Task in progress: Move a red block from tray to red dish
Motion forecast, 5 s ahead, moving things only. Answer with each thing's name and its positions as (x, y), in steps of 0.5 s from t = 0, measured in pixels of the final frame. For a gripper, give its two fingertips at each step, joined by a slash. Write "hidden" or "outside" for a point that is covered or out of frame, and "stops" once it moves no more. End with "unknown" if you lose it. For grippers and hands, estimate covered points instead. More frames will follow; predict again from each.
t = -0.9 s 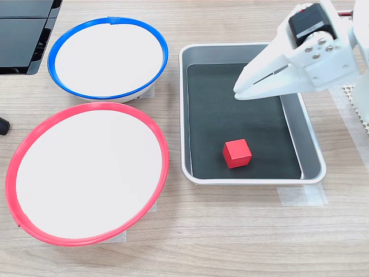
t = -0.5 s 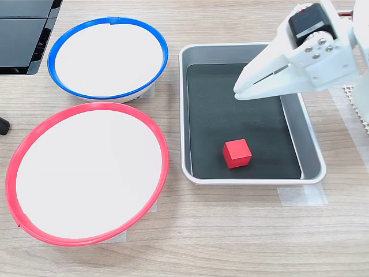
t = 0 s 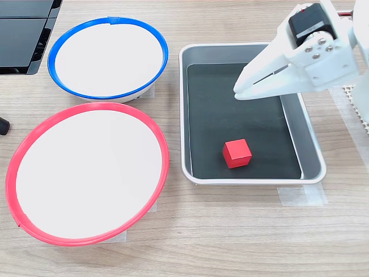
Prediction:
red block: (237, 154) (237, 154) (240, 153) (243, 152) (216, 154) (146, 160) (76, 166) (76, 170) (76, 174) (76, 177) (76, 177)
white robot gripper: (235, 91)/(236, 97) (258, 95)/(261, 101) (236, 131)/(261, 123) (225, 153)/(257, 137) (197, 148)/(228, 137) (119, 137)/(168, 130) (42, 125)/(108, 123) (111, 110)/(154, 111) (180, 95)/(199, 99) (235, 83)/(236, 89) (234, 82)/(235, 88)

